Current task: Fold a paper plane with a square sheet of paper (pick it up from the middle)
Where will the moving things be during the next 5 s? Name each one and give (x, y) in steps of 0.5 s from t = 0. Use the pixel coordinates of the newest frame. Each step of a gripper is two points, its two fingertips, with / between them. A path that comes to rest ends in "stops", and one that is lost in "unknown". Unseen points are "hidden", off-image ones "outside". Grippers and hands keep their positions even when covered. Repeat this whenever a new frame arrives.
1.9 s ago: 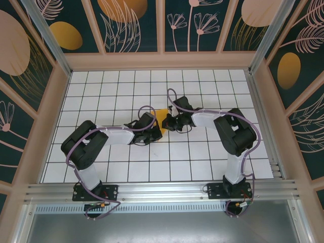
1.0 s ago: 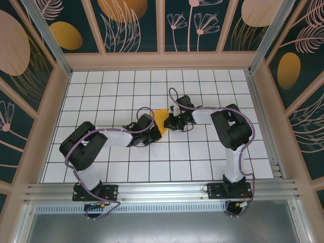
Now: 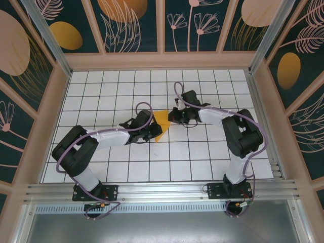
orange paper sheet: (160, 123) (161, 123) (161, 123) (164, 124) (168, 127) stops
robot's left gripper: (159, 132)/(161, 131) (158, 132)/(159, 131) (157, 135)/(159, 134) (159, 135)/(161, 135) (161, 135)/(163, 135) (161, 136)/(161, 136) (161, 136)/(161, 136) (160, 137)/(162, 136) (159, 138)/(160, 138) (159, 138)/(159, 138) (159, 135)/(161, 135)
robot's right gripper: (169, 119)/(169, 119) (163, 125)/(163, 125) (162, 117)/(162, 117) (169, 117)/(169, 117) (173, 119)/(173, 119) (166, 131)/(166, 131) (166, 135)/(166, 135) (166, 135)/(166, 135) (166, 135)/(166, 135) (172, 130)/(172, 130) (177, 120)/(180, 122)

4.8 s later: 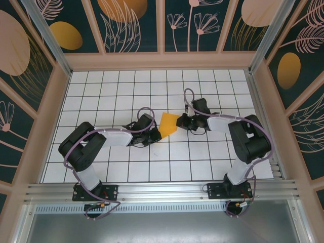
robot's left gripper: (159, 138)/(160, 137) (162, 128)/(165, 127) (160, 129)/(162, 128) stops
robot's right gripper: (177, 124)/(177, 125) (178, 123)/(183, 127) (174, 127)/(180, 131) (172, 126)/(177, 130) (171, 126)/(176, 130) (172, 127)/(177, 131) (168, 125)/(173, 129) (169, 126)/(173, 130) stops

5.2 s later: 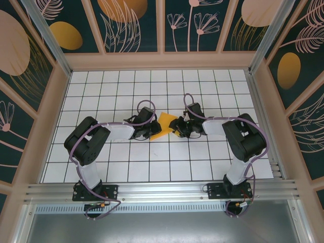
orange paper sheet: (166, 125) (165, 125) (165, 125) (168, 124) (172, 123) (174, 123) (174, 122) (174, 122) (174, 122) stops
robot's left gripper: (158, 130)/(159, 129) (157, 129)/(159, 129) (157, 129)/(159, 129) (155, 125)/(160, 123) (151, 119)/(163, 118) (158, 115)/(168, 123) (164, 122)/(170, 130) (167, 121)/(170, 126) (167, 122)/(171, 127) (168, 123)/(171, 126) (169, 127)/(171, 129)
robot's right gripper: (169, 128)/(173, 131) (168, 127)/(171, 130) (167, 128)/(169, 131) (168, 128)/(168, 128) (175, 122)/(175, 122) (177, 122)/(177, 122) (176, 121)/(176, 121) (175, 122)/(175, 122) (175, 122)/(175, 122) (174, 121)/(175, 123) (175, 117)/(179, 123)

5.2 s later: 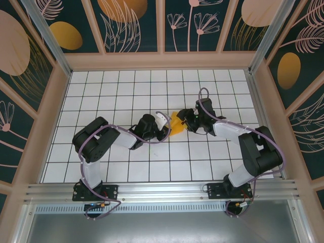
robot's right gripper: (177, 117)/(182, 123) (179, 118)/(183, 123) (178, 124)/(182, 127) (177, 123)/(181, 127) (176, 124)/(181, 129) (176, 124)/(181, 129) (176, 124)/(181, 129) (177, 125)/(181, 128) (178, 126)/(182, 129) (178, 123)/(182, 127) (178, 123)/(182, 128)

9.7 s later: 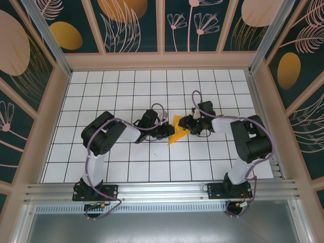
robot's left gripper: (176, 132)/(176, 132) (176, 132)/(177, 131) (173, 130)/(175, 129) (168, 131)/(172, 130) (172, 132)/(176, 130) (174, 133)/(176, 132) (172, 132)/(176, 131) (171, 128)/(174, 127) (174, 131)/(176, 131) stops

